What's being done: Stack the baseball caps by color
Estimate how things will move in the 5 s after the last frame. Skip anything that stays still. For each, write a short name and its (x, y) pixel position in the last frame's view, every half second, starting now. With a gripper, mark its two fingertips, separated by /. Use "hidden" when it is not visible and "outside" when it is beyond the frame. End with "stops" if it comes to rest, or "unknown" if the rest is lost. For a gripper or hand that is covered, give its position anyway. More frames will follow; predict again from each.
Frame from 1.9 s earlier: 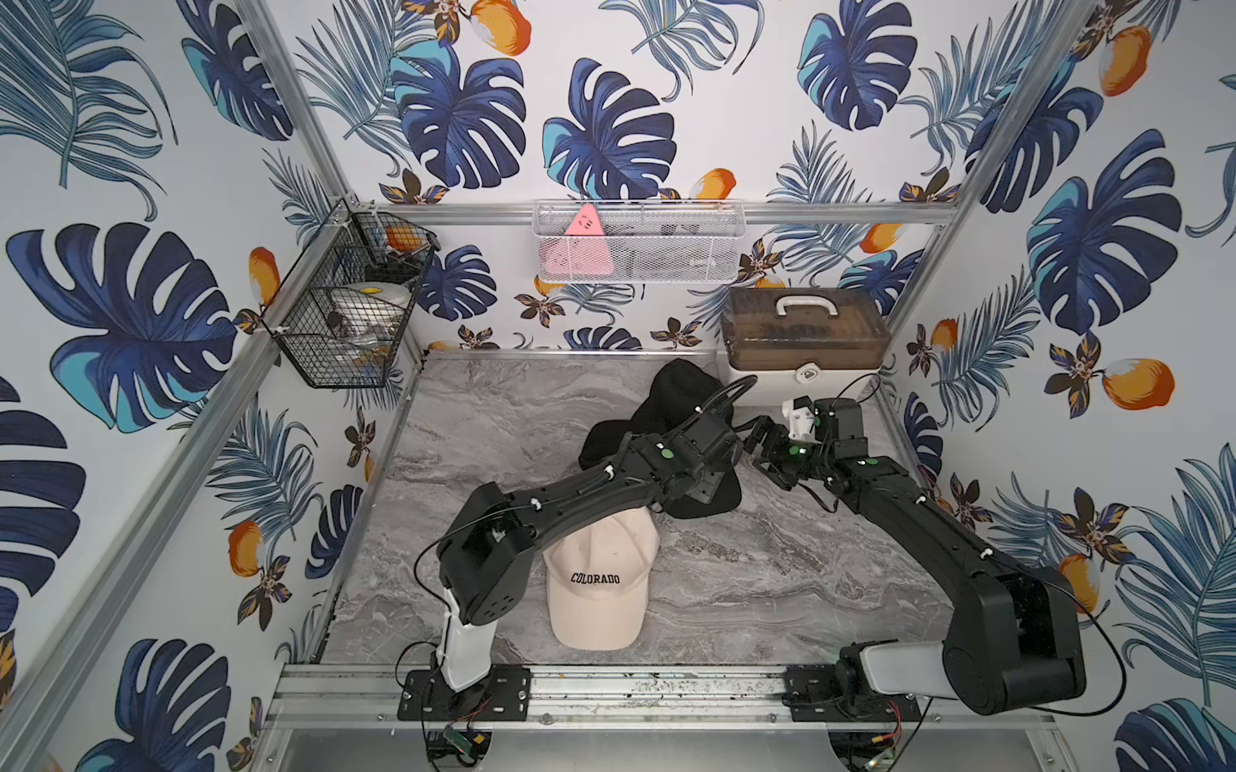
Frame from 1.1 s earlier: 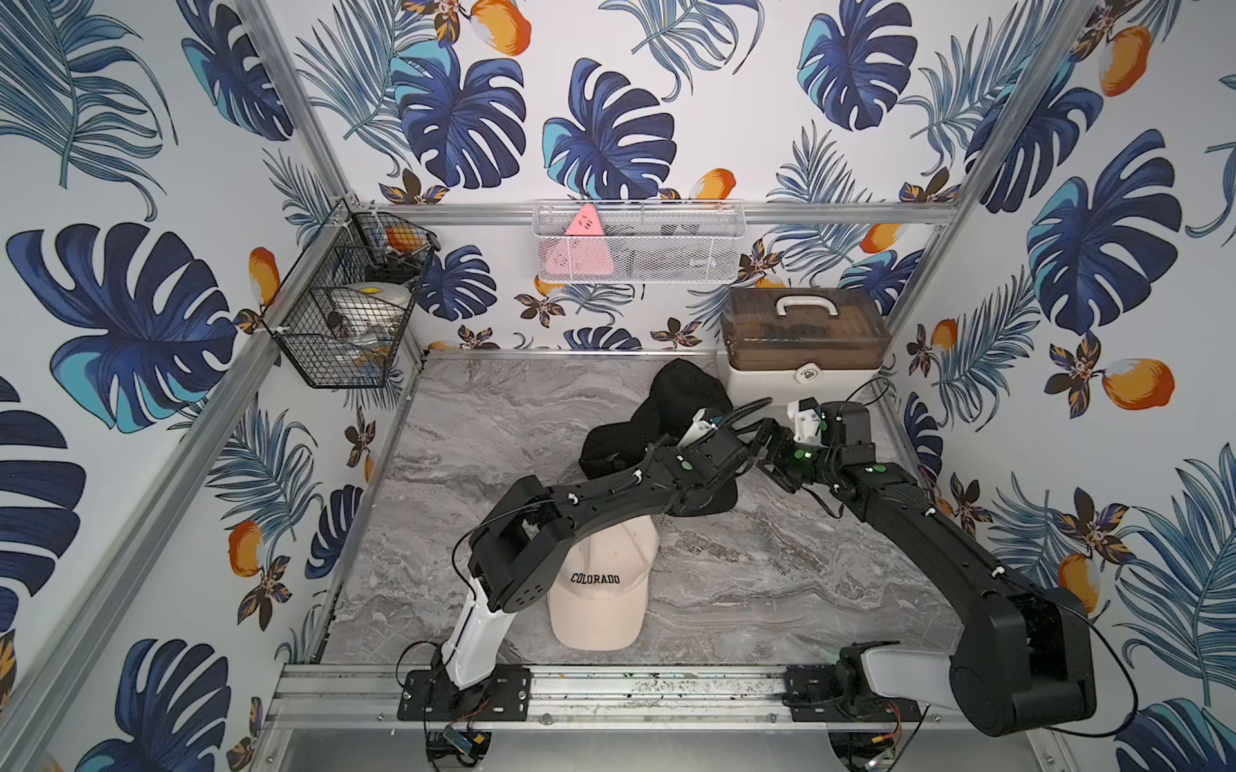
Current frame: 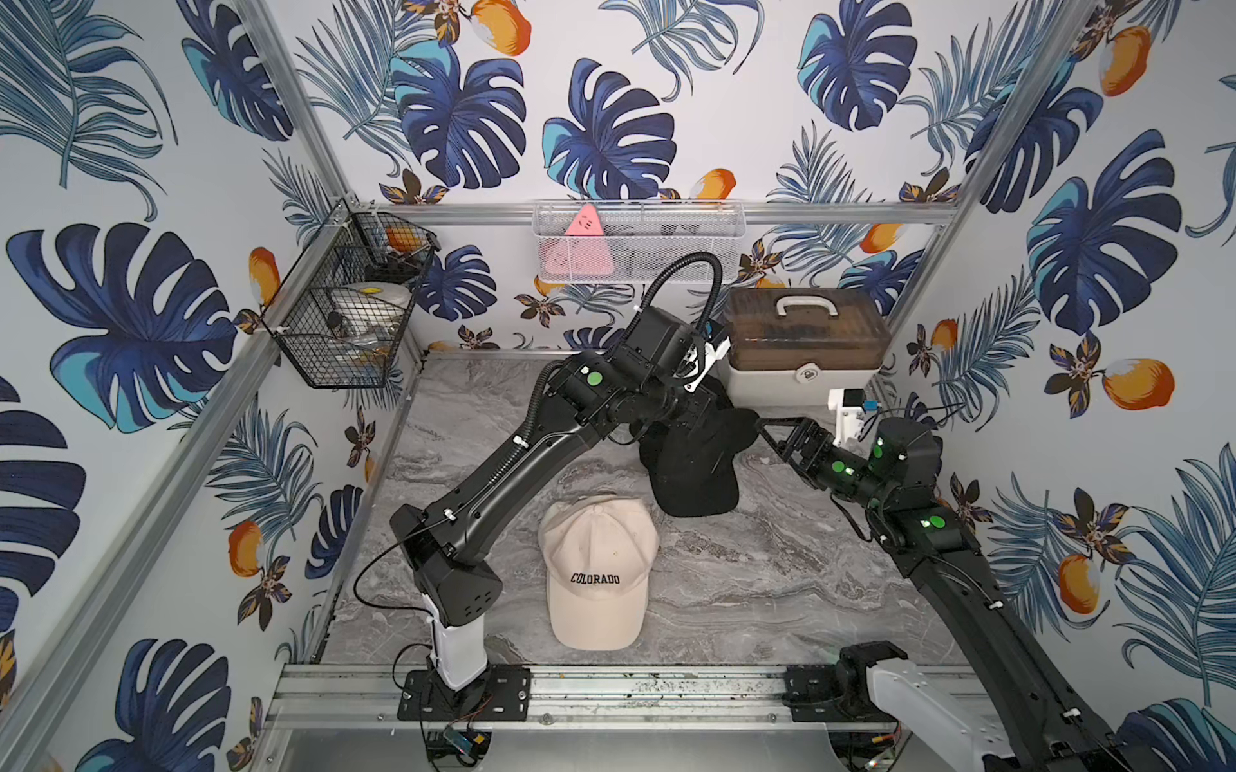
black cap with white patch: (701, 427) (695, 433) (693, 436) (714, 452) (757, 513) (775, 552) (778, 557) (780, 560) (767, 565) (749, 569) (732, 568)
robot's left gripper: (705, 405)/(707, 406) (710, 430)/(712, 430) (718, 428)/(720, 428) (720, 406)/(753, 419) (691, 392)/(741, 413) (681, 414)/(729, 434) (698, 446)/(743, 470) (711, 520)/(757, 544) (714, 536)/(759, 557) (711, 536)/(755, 558) (702, 534)/(746, 555)
robot's right gripper: (756, 423)/(776, 444) (693, 471)/(726, 483) (706, 479)/(708, 480) (736, 477)/(737, 479) (775, 512)/(775, 514) (797, 507)/(797, 509) (793, 464)/(801, 508) (814, 497)/(840, 537) (794, 523)/(813, 566) (787, 541)/(800, 591) (755, 545)/(777, 592)

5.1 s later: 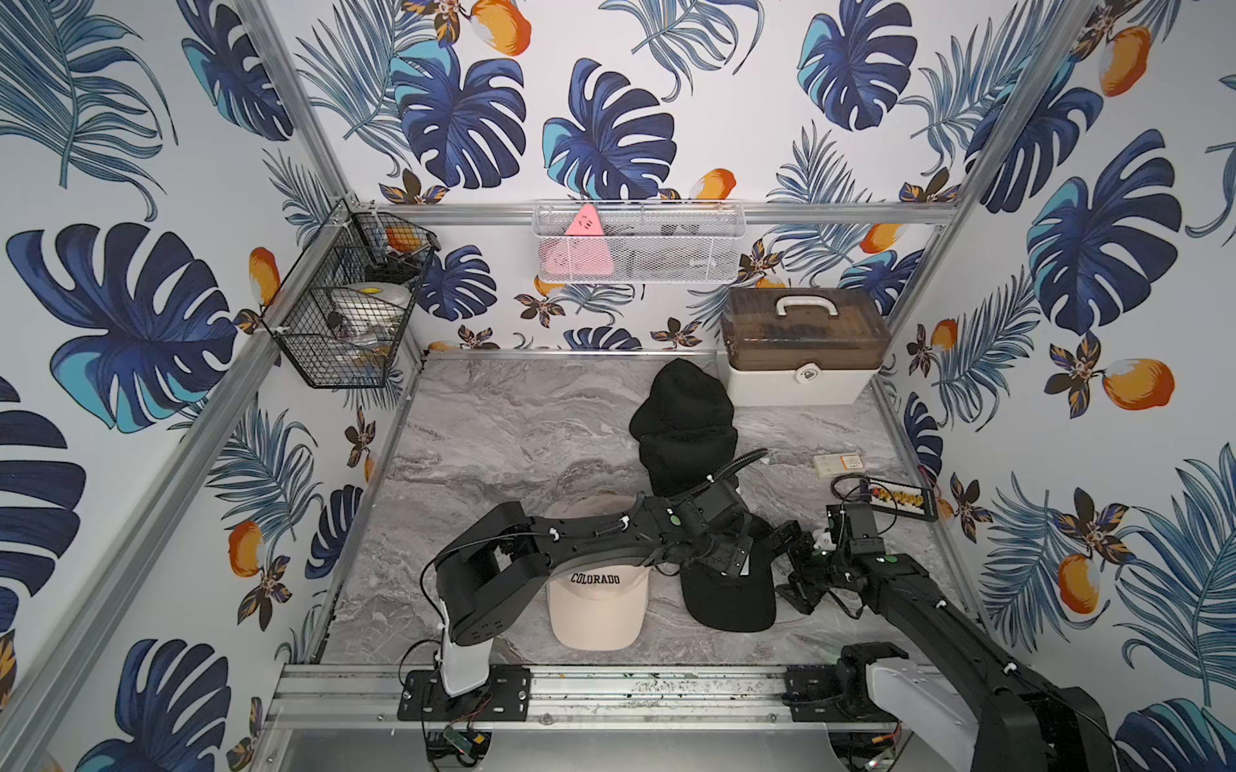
plain black cap: (691, 467) (691, 467) (691, 467) (691, 467) (691, 467) (691, 467) (691, 464) (693, 454) (709, 427) (729, 495) (735, 537)
robot's left gripper: (700, 534)/(745, 555) (690, 530)/(734, 550) (688, 454)/(736, 469) (675, 416)/(712, 433) (658, 424)/(685, 436) (625, 423)/(651, 420) (636, 447)/(650, 431) (653, 413)/(654, 412) (667, 392)/(668, 392) (692, 437)/(692, 436) (686, 480)/(688, 480)
robot's right gripper: (755, 545)/(777, 592) (769, 544)/(797, 589) (772, 460)/(808, 493) (721, 421)/(751, 446) (714, 429)/(726, 442) (724, 430)/(726, 432) (724, 429)/(724, 429) (726, 419)/(727, 420) (746, 391)/(747, 392) (791, 449)/(791, 450) (793, 517)/(794, 518)

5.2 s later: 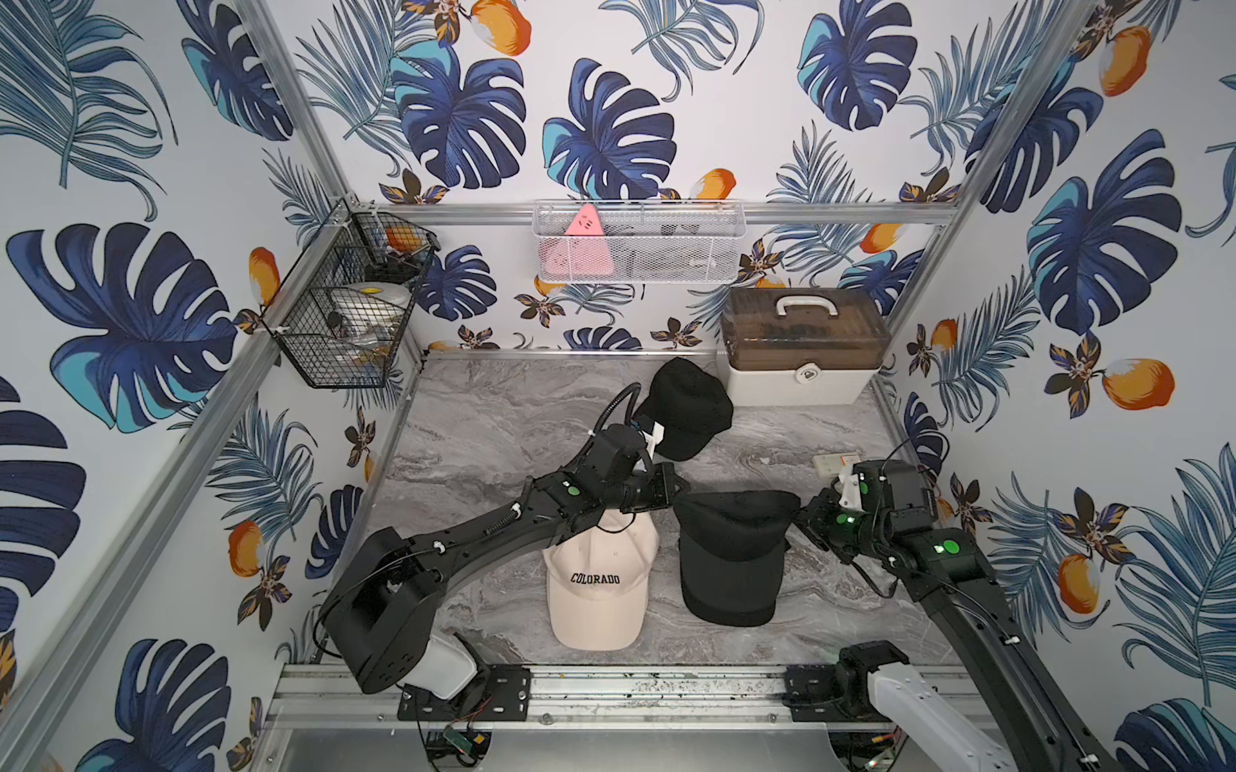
plain black cap: (734, 546) (738, 556) (734, 560) (733, 564) (732, 569) (730, 571) (727, 570) (715, 564) stops
robot's left gripper: (687, 486)/(688, 486) (670, 492)/(681, 490) (681, 482)/(698, 482) (706, 486)/(725, 495) (697, 507)/(712, 514) (688, 494)/(709, 504) (683, 488)/(710, 500) (678, 476)/(706, 486) (655, 443)/(682, 445) (643, 428)/(674, 430) (642, 451)/(672, 455)
robot's right gripper: (792, 515)/(793, 516) (793, 517)/(794, 519) (782, 520)/(794, 532) (773, 510)/(778, 517) (765, 523)/(771, 530) (772, 518)/(783, 528) (757, 594)/(760, 596) (730, 607)/(731, 608) (739, 541)/(748, 546) (736, 426)/(749, 433) (708, 389)/(729, 405)

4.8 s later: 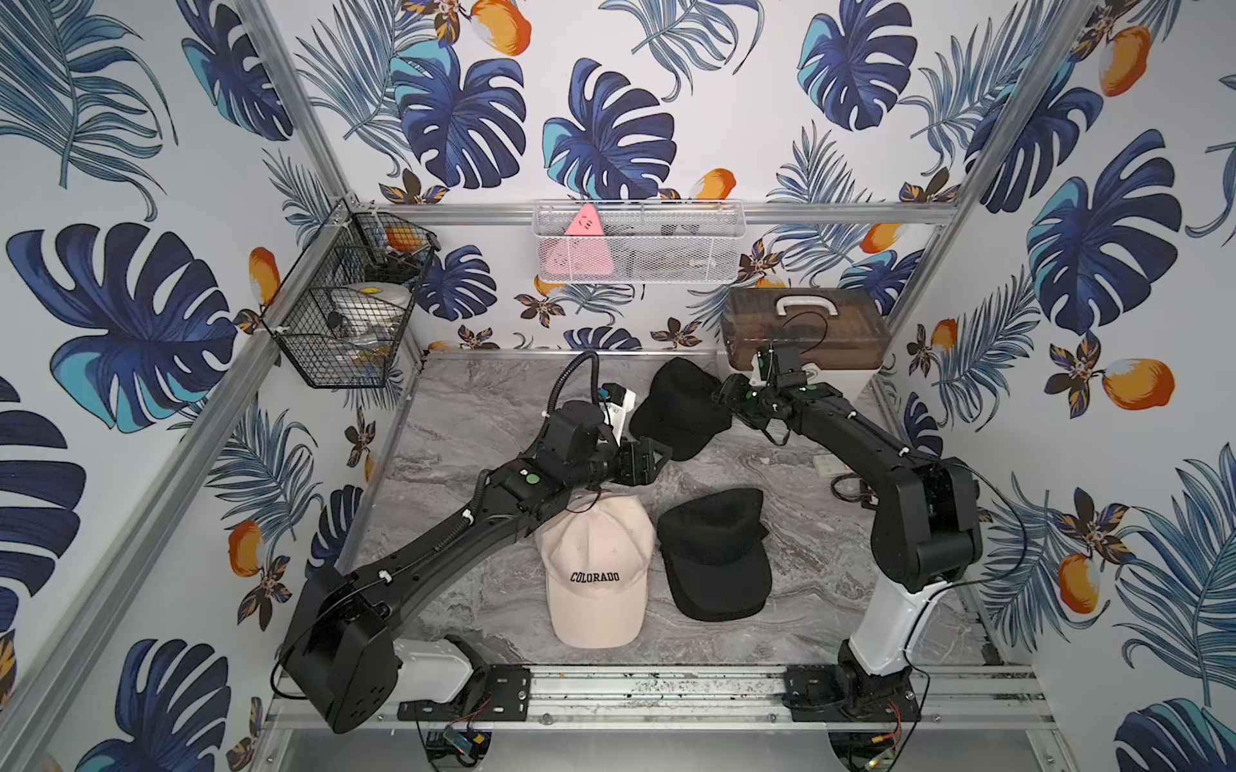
plain black cap: (682, 407) (680, 407) (684, 415) (678, 422) (670, 419) (666, 398) (682, 405) (708, 468) (720, 512) (724, 535) (720, 540)
robot's left gripper: (641, 449)/(671, 452) (642, 450)/(672, 455) (639, 437)/(671, 439) (618, 403)/(648, 398) (623, 401)/(643, 391) (637, 376)/(638, 375) (644, 383)/(645, 382) (672, 442)/(674, 441) (697, 501)/(698, 500) (694, 511)/(695, 511) (680, 516)/(689, 516)
robot's right gripper: (713, 394)/(732, 408) (704, 392)/(722, 409) (710, 399)/(711, 400) (696, 394)/(697, 394) (686, 388)/(687, 388) (688, 373)/(689, 373) (717, 368)/(718, 369) (748, 422)/(749, 423) (768, 482)/(769, 483) (763, 498)/(764, 499) (759, 511)/(761, 512)

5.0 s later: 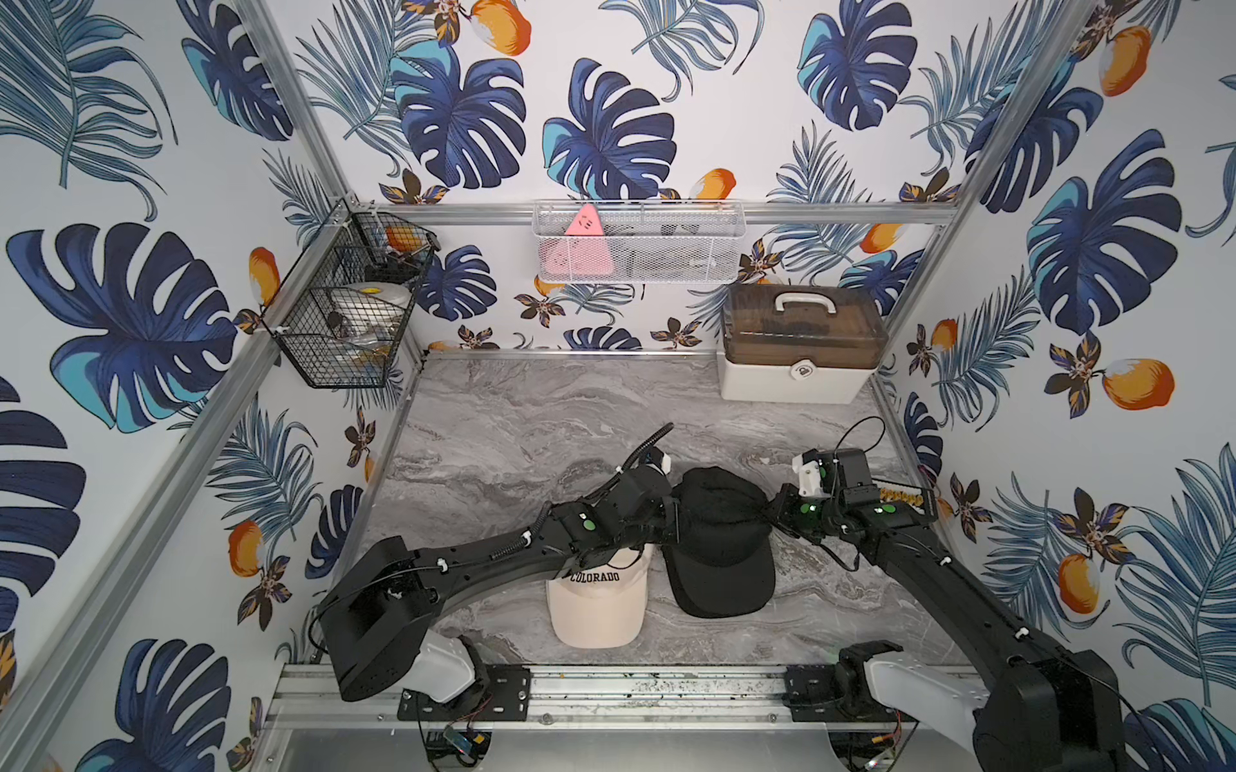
robot's left gripper: (680, 516)/(689, 516) (658, 492)/(685, 495) (685, 486)/(712, 494) (693, 495)/(716, 502) (688, 491)/(715, 499) (666, 445)/(705, 456) (522, 433)/(569, 431) (475, 482)/(523, 481) (482, 467)/(531, 469) stops
robot's right gripper: (759, 511)/(761, 512) (759, 482)/(794, 503) (747, 484)/(783, 503) (749, 516)/(782, 539) (746, 499)/(782, 525) (777, 461)/(820, 483) (834, 461)/(881, 489) (819, 472)/(862, 497) (786, 466)/(832, 477) (781, 460)/(828, 468) (781, 459)/(828, 467)

